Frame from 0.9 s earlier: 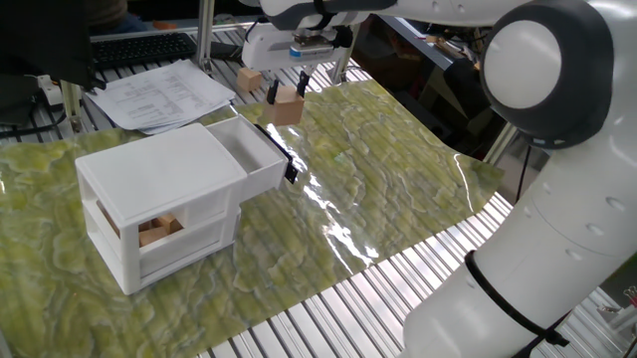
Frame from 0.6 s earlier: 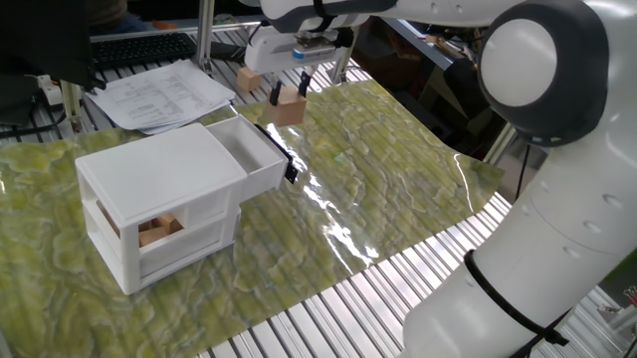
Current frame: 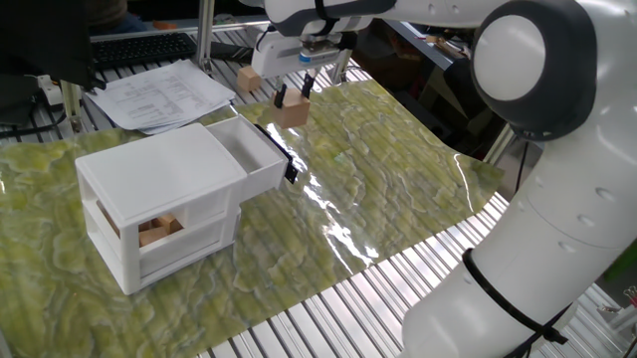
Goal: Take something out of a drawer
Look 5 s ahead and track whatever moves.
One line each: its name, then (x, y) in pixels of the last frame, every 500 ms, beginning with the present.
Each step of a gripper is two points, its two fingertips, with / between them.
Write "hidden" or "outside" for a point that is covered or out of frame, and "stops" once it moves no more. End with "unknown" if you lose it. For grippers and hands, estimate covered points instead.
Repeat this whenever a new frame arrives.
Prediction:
wooden block: (292, 109) (292, 112) (291, 114) (287, 120) (284, 125) (282, 127) (281, 130) (279, 133) (283, 152) stops
gripper: (301, 100)/(280, 105) (302, 102)/(283, 108) (301, 105)/(282, 111) (298, 109)/(279, 115) (293, 115)/(275, 121) (291, 120)/(273, 126) (289, 124)/(271, 130) (288, 127)/(269, 132) (288, 127)/(269, 132) (292, 126)/(265, 135) (295, 121)/(267, 130)

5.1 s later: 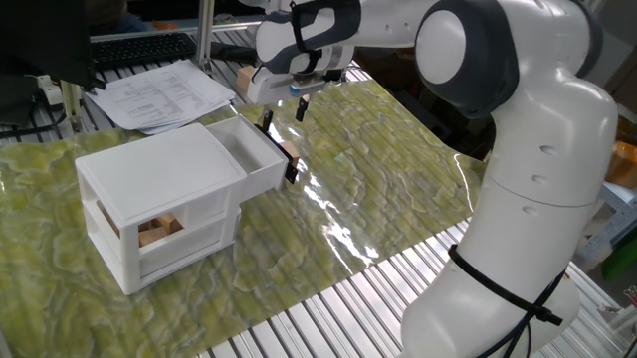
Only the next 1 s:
gripper: (296, 121)/(268, 130) (299, 112)/(270, 120) (296, 103)/(266, 112)

